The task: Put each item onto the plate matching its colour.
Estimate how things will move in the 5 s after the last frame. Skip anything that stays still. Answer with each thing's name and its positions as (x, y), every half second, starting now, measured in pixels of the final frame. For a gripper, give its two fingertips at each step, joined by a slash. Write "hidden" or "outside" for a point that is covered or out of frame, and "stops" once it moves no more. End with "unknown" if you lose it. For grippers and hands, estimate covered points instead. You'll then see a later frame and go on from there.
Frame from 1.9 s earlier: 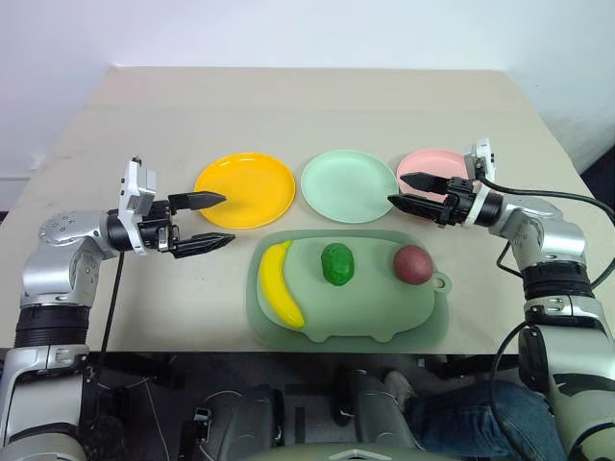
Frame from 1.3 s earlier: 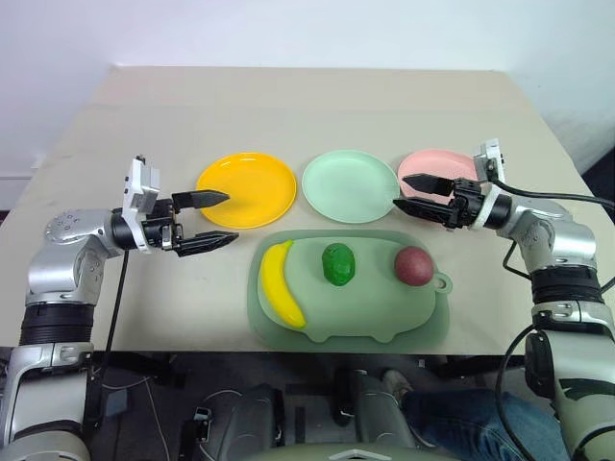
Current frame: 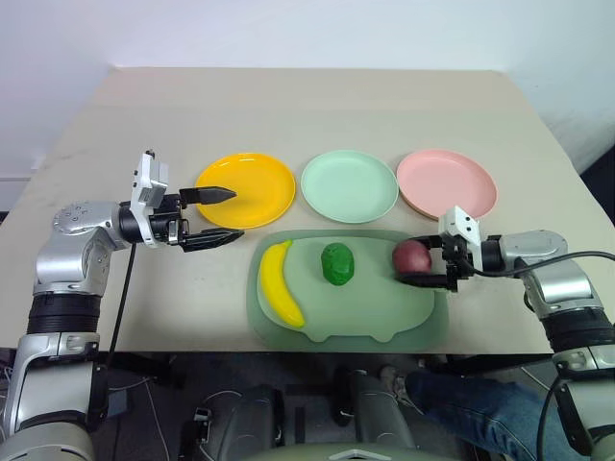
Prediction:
dark red round fruit: (411, 259) (435, 172) (442, 183) (445, 193) stops
green lime: (337, 264) (337, 264) (337, 264) (337, 264) (337, 264) (337, 264) (337, 264) (340, 261) (350, 219) (361, 176) (356, 188)
left gripper: (237, 194)/(245, 231) (237, 196)/(246, 235) (237, 198)/(245, 236) (236, 197)/(245, 235) (237, 199)/(245, 238) (237, 200)/(245, 239) (237, 200)/(245, 239) (237, 200)/(245, 239) (238, 215)/(241, 257) (234, 244)/(229, 291) (225, 246)/(221, 293)
right gripper: (398, 242)/(395, 278) (426, 161)/(409, 183) (437, 170)/(415, 186) (410, 153)/(388, 176) (372, 182)/(355, 210) (340, 216)/(326, 250) (327, 238)/(315, 275) (327, 244)/(316, 276) (339, 206)/(323, 230) (354, 163)/(333, 180) (353, 170)/(328, 189)

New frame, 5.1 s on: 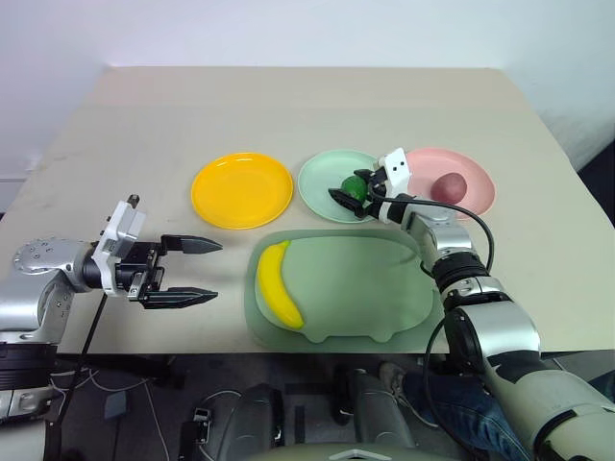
green lime: (355, 190) (370, 196) stops
yellow banana: (278, 284) (278, 284) (278, 284) (278, 284) (277, 284) (275, 283) (278, 272) (257, 237) (235, 201) (233, 190) (236, 190)
left gripper: (223, 247)/(219, 294) (226, 240)/(223, 287) (233, 223)/(237, 263) (253, 241)/(265, 268) (266, 247)/(281, 272) (277, 250)/(291, 273) (286, 241)/(302, 261) (263, 214)/(275, 224) (239, 187)/(247, 186) (234, 165)/(249, 168) (238, 152)/(265, 168)
right gripper: (353, 172)/(328, 190) (353, 162)/(337, 190) (406, 214)/(401, 245) (407, 213)/(404, 244) (404, 211)/(400, 241) (402, 207)/(396, 238) (399, 205)/(393, 235) (398, 204)/(391, 233) (396, 203)/(388, 231) stops

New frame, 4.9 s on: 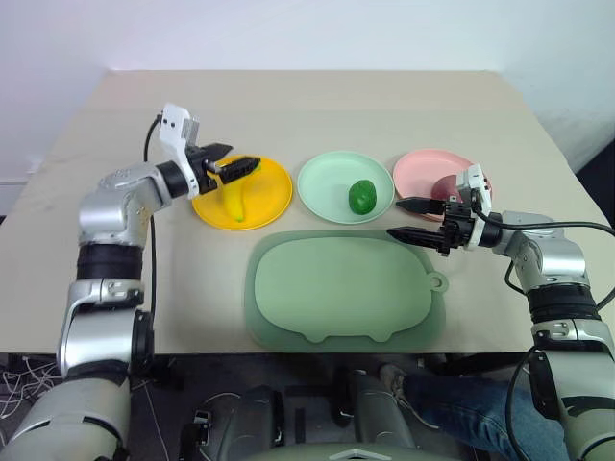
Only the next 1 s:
left gripper: (233, 147)/(260, 160) (260, 171)/(284, 196) (288, 194)/(307, 232)
right gripper: (395, 203)/(386, 230) (388, 198)/(379, 226) (382, 193)/(372, 222)

